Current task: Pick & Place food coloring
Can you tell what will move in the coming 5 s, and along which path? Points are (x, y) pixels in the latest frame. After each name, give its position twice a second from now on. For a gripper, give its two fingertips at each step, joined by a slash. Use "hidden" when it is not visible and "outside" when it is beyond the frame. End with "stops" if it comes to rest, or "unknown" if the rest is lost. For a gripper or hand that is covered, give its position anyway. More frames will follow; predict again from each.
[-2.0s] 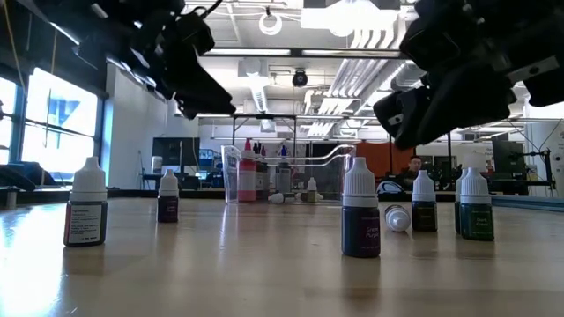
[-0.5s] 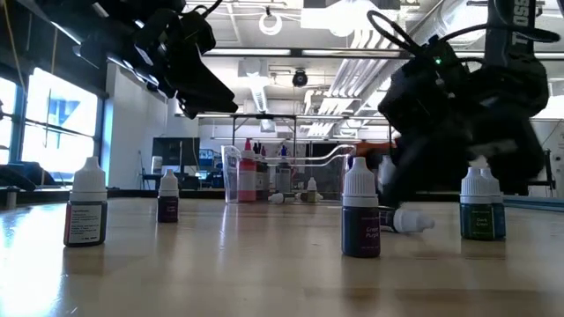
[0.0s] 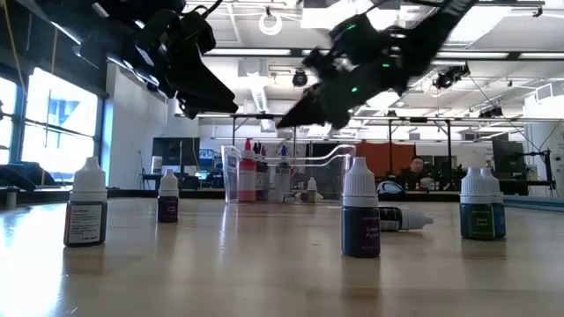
small dropper bottle with olive-yellow label: (283, 176) (270, 201) (271, 201) (271, 201) (272, 201) (274, 198) (283, 179) (292, 159) (289, 173) (287, 186) (285, 197)
robot's left gripper: (236, 108)/(232, 97) (232, 113)/(229, 102) (231, 126)/(235, 117) (259, 167)/(267, 165) (265, 192)/(275, 192) (264, 204)/(274, 204) (266, 210)/(271, 210) (294, 164)/(299, 162) (286, 147)/(290, 147) (285, 173)/(291, 174) (285, 96)/(289, 93)
robot's right gripper: (275, 127)/(275, 125) (279, 137)/(278, 136) (281, 135)/(280, 131) (336, 78)/(338, 75) (352, 101)/(353, 101) (354, 84)/(355, 85) (353, 82)/(354, 84) (353, 82)/(354, 84) (353, 81)/(354, 83) (353, 81)/(354, 83) (357, 72)/(350, 78)

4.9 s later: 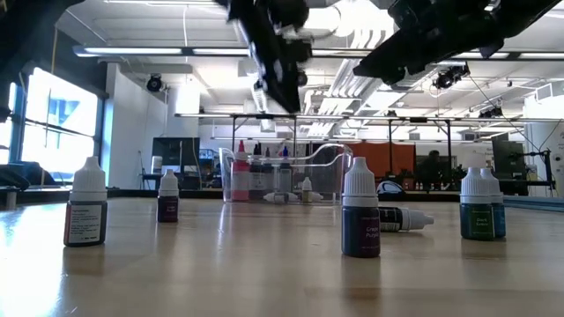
small dropper bottle with black label: (402, 219) (402, 219) (402, 219) (400, 219) (382, 197) (314, 120) (316, 151) (312, 159) hidden hidden hidden
robot's left gripper: (292, 117)/(296, 115) (240, 58)/(245, 58) (225, 111)/(228, 108) (233, 122)/(235, 116) (232, 123)/(235, 117) (232, 123)/(235, 117) (232, 123)/(235, 117) (232, 123)/(235, 117) (206, 134)/(205, 123) (173, 159)/(168, 150) (164, 197)/(156, 192)
robot's right gripper: (359, 66)/(352, 71) (370, 95)/(356, 105) (384, 151)/(366, 159) (395, 235)/(378, 236) (371, 231)/(366, 231) (288, 96)/(288, 96) (310, 163)/(311, 162) (305, 163)/(307, 163) (295, 126)/(296, 125) (291, 106)/(291, 105) (299, 109)/(299, 109)

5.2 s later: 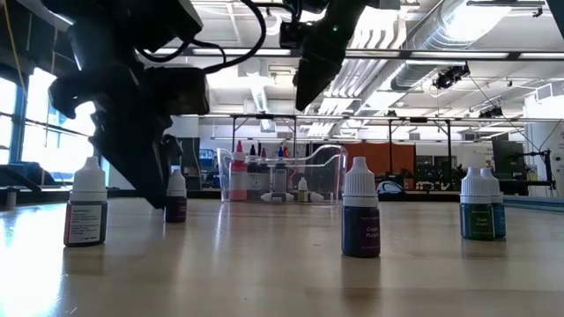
small dropper bottle with magenta label: (175, 197) (180, 197) (210, 178) (253, 147) (265, 138) (275, 159) (273, 176) (269, 190) (267, 196) stops
small dropper bottle with green label: (477, 206) (477, 206) (477, 206) (477, 206) (477, 206) (477, 206) (477, 206) (477, 206) (477, 206) (464, 204) (464, 204)
small dropper bottle with blue label: (489, 205) (489, 205) (489, 205) (489, 205) (489, 205) (489, 205) (489, 205) (489, 205) (489, 205) (490, 205) (477, 204)
robot's left gripper: (167, 207)/(159, 203) (184, 212)/(176, 210) (200, 202)/(197, 202) (275, 142)/(276, 142) (274, 131)/(277, 130) (274, 166)/(278, 166) (289, 130)/(294, 125) (261, 78)/(265, 70) (222, 12)/(226, 6) (202, 59)/(205, 55) (206, 61)/(210, 56)
robot's right gripper: (299, 109)/(299, 110) (299, 109)/(300, 110) (313, 109)/(311, 111) (368, 116)/(366, 113) (381, 66)/(386, 64) (366, 97)/(367, 101) (359, 81)/(354, 85) (378, 90)/(361, 99) (471, 134)/(437, 140) (472, 172)/(437, 175) (471, 218)/(438, 218)

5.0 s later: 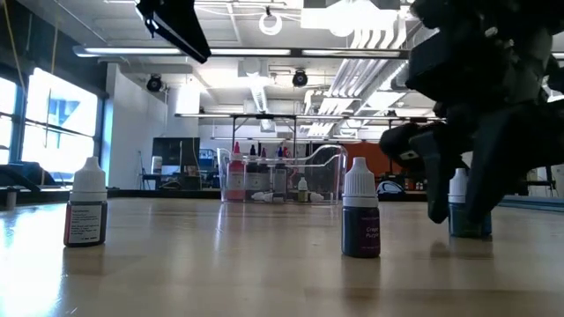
small dropper bottle with green label: (464, 204) (432, 187) (313, 127) (299, 142) (311, 176) (316, 189) stops
small dropper bottle with blue label: (477, 204) (470, 203) (470, 203) (470, 203) (470, 203) (470, 203) (470, 203) (470, 203) (470, 203) (467, 202) (376, 131)
robot's right gripper: (471, 218)/(438, 218) (435, 197)/(419, 200) (289, 132)/(289, 132) (303, 145)/(304, 144) (308, 186)/(309, 186) (318, 161)/(319, 158) (363, 68)/(361, 74) (441, 105)/(421, 118) (470, 183)/(443, 188) (453, 233)/(431, 233) (340, 92)/(338, 94)

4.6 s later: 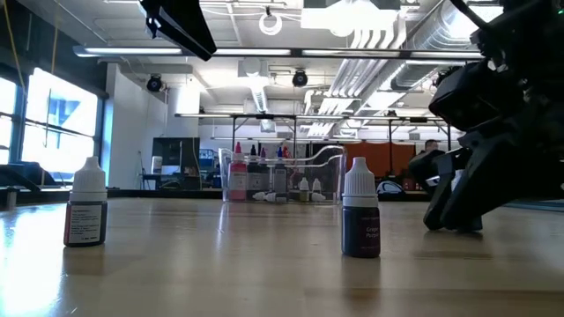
small dropper bottle with magenta label: (267, 196) (267, 196) (267, 196) (267, 196) (272, 196) (281, 195) stops
small dropper bottle with blue label: (465, 201) (353, 114) (298, 140) (288, 201) (289, 200) (288, 200) (287, 169) (312, 139) (323, 144) (330, 156) (331, 172)
robot's left gripper: (210, 58)/(215, 51) (211, 58)/(215, 52) (211, 60)/(216, 55) (211, 67)/(215, 61) (211, 67)/(216, 60) (210, 67)/(215, 60) (210, 67)/(215, 60) (210, 67)/(215, 60) (210, 67)/(214, 60) (195, 73)/(195, 55) (174, 93)/(170, 74)
robot's right gripper: (449, 233)/(433, 233) (323, 55)/(325, 56) (284, 125)/(284, 125) (278, 147)/(278, 145) (289, 198)/(289, 190) (290, 208)/(290, 202) (287, 187)/(287, 185) (309, 125)/(310, 123) (326, 165)/(326, 164) (327, 166)/(327, 164) (312, 153)/(314, 151)

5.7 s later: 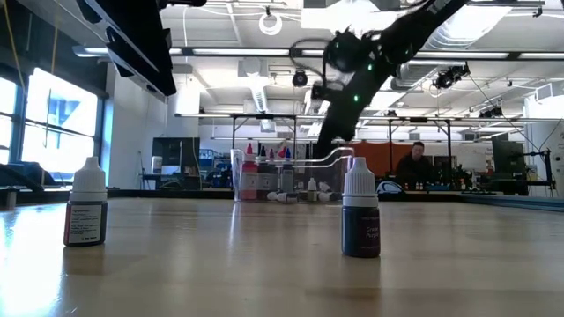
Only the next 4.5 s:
small dropper bottle with red and white label: (86, 204) (86, 204) (82, 204) (106, 192) (180, 160) (254, 128) (290, 128) (297, 160) (304, 193) (304, 193)
robot's left gripper: (170, 92)/(166, 71) (125, 100)/(102, 69) (91, 218)/(55, 215) (96, 226)/(63, 228) (136, 209)/(130, 208) (281, 127)/(281, 128) (289, 136)/(291, 136) (292, 165)/(295, 166) (300, 150)/(306, 148) (283, 70)/(289, 61)
robot's right gripper: (317, 150)/(319, 145) (316, 73)/(317, 74) (323, 64)/(320, 70) (324, 59)/(320, 65) (330, 65)/(326, 71) (375, 100)/(369, 102) (395, 73)/(392, 75) (384, 118)/(381, 118) (389, 99)/(379, 105) (345, 123)/(325, 132)

